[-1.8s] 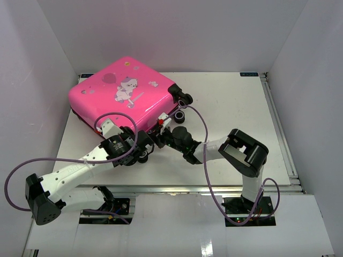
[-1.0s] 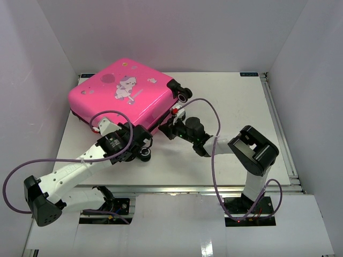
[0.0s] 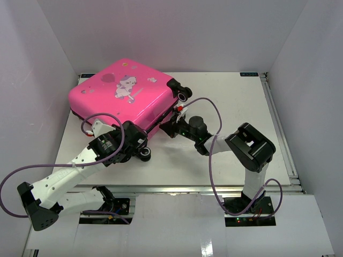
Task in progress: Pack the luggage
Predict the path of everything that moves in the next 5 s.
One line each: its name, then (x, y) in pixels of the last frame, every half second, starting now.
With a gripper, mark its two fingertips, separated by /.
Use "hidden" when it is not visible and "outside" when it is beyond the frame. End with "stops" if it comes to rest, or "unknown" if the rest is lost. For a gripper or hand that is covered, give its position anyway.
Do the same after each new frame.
pink wheeled suitcase: (126, 102) (124, 101) (123, 101) (123, 102) (123, 102) (122, 102) (124, 101) (125, 100) (125, 100) (121, 100) (112, 102)
robot's left gripper: (126, 139)/(129, 133) (121, 139)/(125, 133) (119, 138)/(122, 133) (118, 138)/(121, 134) (117, 138)/(121, 134) (115, 139)/(118, 134) (103, 134)/(104, 133) (129, 118)/(129, 118) (174, 100)/(175, 99) (148, 128)/(148, 128) (104, 144)/(104, 143)
robot's right gripper: (160, 124)/(160, 124) (154, 126)/(154, 126) (151, 128)/(151, 128) (147, 132)/(147, 132) (165, 120)/(165, 120) (177, 111)/(177, 111) (180, 102)/(180, 102) (179, 98)/(179, 98) (179, 99)/(179, 99) (177, 101)/(177, 101) (158, 119)/(158, 119)

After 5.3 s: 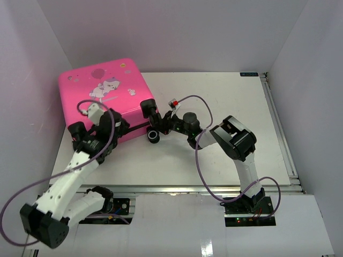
pink wheeled suitcase: (106, 103) (106, 103) (107, 103) (106, 102) (106, 102) (106, 102) (106, 102) (104, 103) (103, 107) stops
robot's left gripper: (115, 129)/(125, 121) (135, 126)/(151, 121) (135, 123)/(152, 119) (149, 117)/(166, 114) (148, 122)/(166, 119) (147, 119)/(164, 115) (148, 118)/(160, 114) (147, 119)/(158, 116) (137, 133)/(148, 129) (132, 136)/(143, 133) (130, 140)/(141, 137)
robot's right gripper: (151, 125)/(151, 125) (149, 126)/(149, 126) (148, 126)/(148, 126) (147, 125)/(147, 125) (147, 124)/(147, 124) (147, 124)/(147, 124) (148, 124)/(148, 124) (148, 125)/(148, 125) (151, 132)/(151, 132) (149, 132)/(149, 132) (156, 126)/(156, 126)

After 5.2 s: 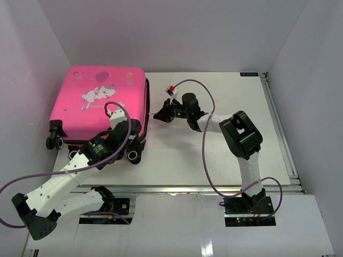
pink wheeled suitcase: (101, 109) (101, 109) (104, 109) (112, 109) (121, 111) (125, 113) (125, 113) (125, 113) (126, 113) (133, 113) (142, 114)
robot's left gripper: (126, 142)/(137, 139) (127, 144)/(138, 143) (131, 144)/(142, 145) (144, 147)/(154, 150) (150, 154)/(160, 160) (149, 133)/(167, 139) (108, 92)/(108, 92) (76, 109)/(76, 109) (80, 104)/(80, 104) (106, 96)/(106, 96) (137, 81)/(137, 81)
robot's right gripper: (155, 116)/(155, 116) (153, 102)/(153, 102) (157, 92)/(157, 92) (182, 90)/(182, 90) (200, 99)/(200, 99) (192, 108)/(195, 108) (192, 122)/(195, 122) (191, 134)/(194, 134) (187, 130)/(190, 130) (181, 135)/(184, 134) (191, 145)/(194, 144)

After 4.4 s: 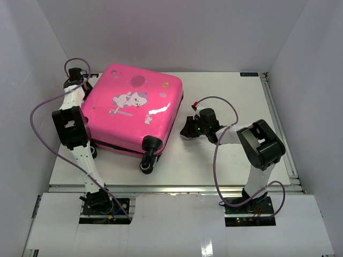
pink wheeled suitcase: (131, 112) (141, 114) (150, 115) (138, 110) (123, 104) (123, 104) (123, 104) (124, 102) (132, 98) (146, 94) (152, 94)
robot's left gripper: (99, 100)/(99, 100) (136, 82)/(136, 82) (116, 73)/(126, 69) (118, 89)/(131, 88) (107, 109)/(116, 108) (75, 118)/(75, 118) (82, 141)/(82, 141) (80, 130)/(80, 130) (83, 104)/(83, 104) (101, 104)/(101, 104) (106, 110)/(113, 107)
robot's right gripper: (181, 133)/(184, 132) (191, 144)/(194, 143) (186, 152)/(189, 151) (169, 153)/(171, 151) (157, 141)/(160, 140) (195, 100)/(199, 100) (189, 83)/(192, 83) (178, 86)/(181, 86) (177, 90)/(180, 90) (193, 109)/(197, 109) (200, 117)/(205, 117)

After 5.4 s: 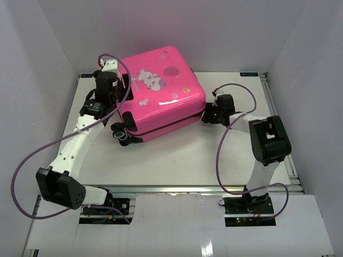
robot's left gripper: (113, 92)/(129, 90) (114, 117)/(130, 122) (122, 123)/(134, 133) (123, 124)/(130, 131) (126, 122)/(134, 129) (127, 119)/(135, 125) (128, 116)/(136, 122) (129, 116)/(137, 122) (127, 116)/(136, 122) (123, 116)/(132, 123) (104, 114)/(104, 114)
robot's right gripper: (201, 119)/(208, 119) (202, 115)/(210, 115) (203, 123)/(211, 122) (203, 121)/(212, 119) (193, 118)/(200, 114) (191, 119)/(197, 116) (191, 114)/(195, 112) (194, 111)/(194, 111) (205, 107)/(205, 107) (207, 100)/(207, 100) (201, 93)/(201, 93)

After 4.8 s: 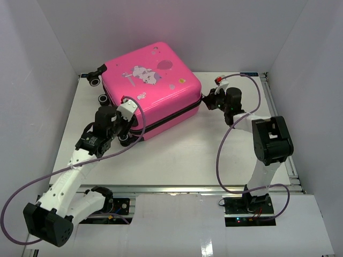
pink wheeled suitcase: (148, 92) (147, 90) (145, 91) (120, 98) (105, 105) (105, 103) (105, 101) (105, 101) (105, 101) (102, 101) (101, 101)
robot's left gripper: (117, 118)/(127, 124) (101, 111)/(101, 111) (100, 90)/(100, 90) (107, 87)/(107, 87) (125, 90)/(125, 90) (130, 91)/(130, 91) (127, 90)/(128, 90) (155, 86)/(156, 86) (152, 104)/(153, 104) (149, 105)/(150, 105) (138, 107)/(140, 107)
robot's right gripper: (204, 98)/(204, 98) (200, 92)/(200, 92) (195, 90)/(195, 90) (171, 109)/(171, 109) (146, 137)/(146, 137) (148, 129)/(148, 129) (154, 121)/(154, 121) (154, 111)/(154, 111) (156, 100)/(156, 100) (155, 93)/(155, 93) (153, 90)/(153, 90)

